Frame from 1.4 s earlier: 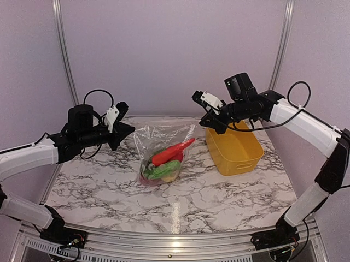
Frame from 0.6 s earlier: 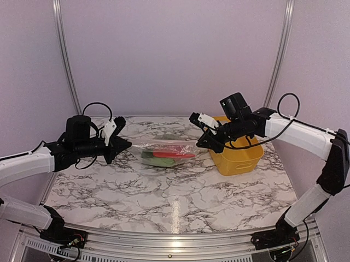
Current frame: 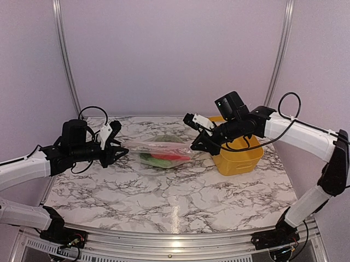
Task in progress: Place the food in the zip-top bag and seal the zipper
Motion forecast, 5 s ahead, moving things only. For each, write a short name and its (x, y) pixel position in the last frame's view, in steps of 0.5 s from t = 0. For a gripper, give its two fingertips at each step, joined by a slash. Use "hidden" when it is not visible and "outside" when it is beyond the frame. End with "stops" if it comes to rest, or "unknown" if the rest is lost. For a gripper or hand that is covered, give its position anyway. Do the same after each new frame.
robot's left gripper: (125, 146)/(128, 151) (151, 112)/(159, 130) (169, 126)/(175, 145) (174, 136)/(174, 136) (174, 136)/(174, 136) (174, 136)/(174, 136) (173, 134)/(173, 135) (181, 122)/(182, 126) (179, 124)/(183, 132) (179, 129)/(181, 133) (180, 132)/(180, 133)
robot's right gripper: (192, 148)/(192, 147) (180, 134)/(181, 133) (181, 137)/(181, 135) (183, 139)/(184, 134) (189, 142)/(191, 135) (184, 141)/(185, 138) (183, 138)/(183, 138) stops

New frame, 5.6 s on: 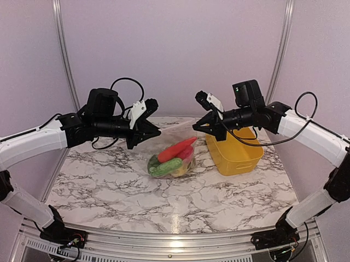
clear zip-top bag of toy vegetables: (169, 150) (168, 151) (168, 151) (175, 154) (176, 154) (176, 154) (174, 153) (173, 154) (172, 158) stops
robot's left gripper: (159, 131)/(159, 133) (132, 140)/(132, 142) (124, 142)/(125, 143) (120, 144)/(126, 154) (136, 154)/(140, 166) (146, 156)/(147, 158) (141, 149)/(142, 150) (146, 143)/(146, 143) (146, 147)/(146, 147) (145, 147)/(145, 147) (144, 145)/(144, 145)
robot's right gripper: (195, 127)/(195, 127) (201, 127)/(201, 127) (200, 128)/(200, 128) (204, 127)/(204, 127) (203, 126)/(203, 126) (202, 127)/(202, 127) (202, 127)/(202, 127) (183, 122)/(186, 114) (143, 145)/(146, 133) (142, 144)/(142, 140) (144, 140)/(144, 140)

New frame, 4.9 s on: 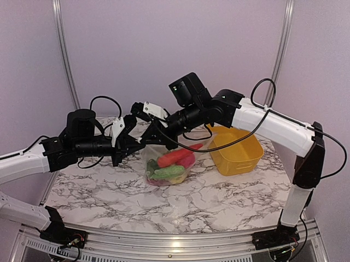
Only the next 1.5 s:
robot's left gripper: (145, 145)/(145, 145) (135, 139)/(135, 139) (134, 140)/(134, 140) (129, 135)/(133, 141)
robot's right gripper: (143, 141)/(143, 141) (179, 130)/(179, 130) (205, 133)/(205, 132) (211, 135)/(215, 126)

